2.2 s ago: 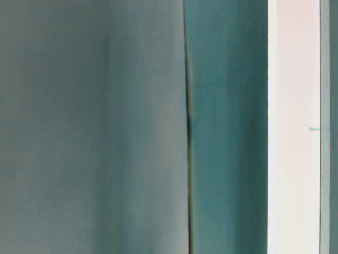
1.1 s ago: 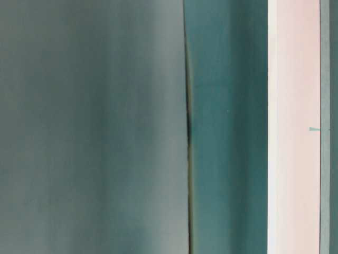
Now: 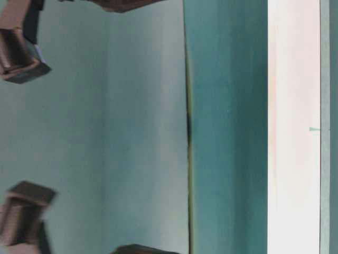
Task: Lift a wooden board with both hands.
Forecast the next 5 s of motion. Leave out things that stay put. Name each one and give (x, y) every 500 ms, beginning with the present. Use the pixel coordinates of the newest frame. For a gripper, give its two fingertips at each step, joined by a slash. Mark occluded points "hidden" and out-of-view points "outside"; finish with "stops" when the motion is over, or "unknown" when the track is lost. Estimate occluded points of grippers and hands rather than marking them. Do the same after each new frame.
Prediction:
white wooden board: (294, 129) (294, 129) (294, 129) (294, 129) (293, 128) (279, 130) (248, 133) (184, 130) (135, 127) (97, 127) (62, 127)
right gripper: outside outside (296, 0)/(293, 3) (300, 0)/(297, 6) outside outside (260, 0)/(258, 1) outside outside outside outside

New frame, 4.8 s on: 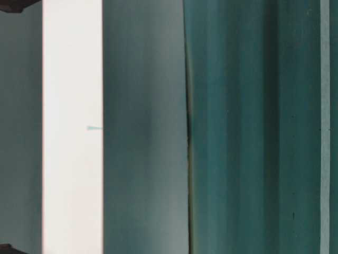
white wooden board: (73, 128) (42, 125) (15, 127) hidden hidden hidden hidden (21, 126) (101, 123) (179, 122) (222, 127)

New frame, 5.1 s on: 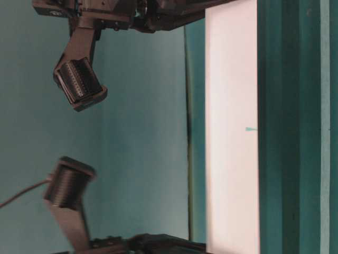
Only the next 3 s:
white wooden board: (232, 128) (263, 127) (279, 130) (290, 128) stops
left gripper: outside (277, 253)/(275, 253) (293, 253)/(291, 253) (302, 253)/(299, 253) (304, 253)/(302, 253) (305, 253)/(301, 252) (305, 253)/(300, 250)
right gripper: (246, 0)/(244, 3) (277, 0)/(275, 3) (296, 1)/(293, 6) (309, 0)/(306, 4) (311, 0)/(307, 3) (311, 0)/(306, 4) (311, 0)/(305, 5)

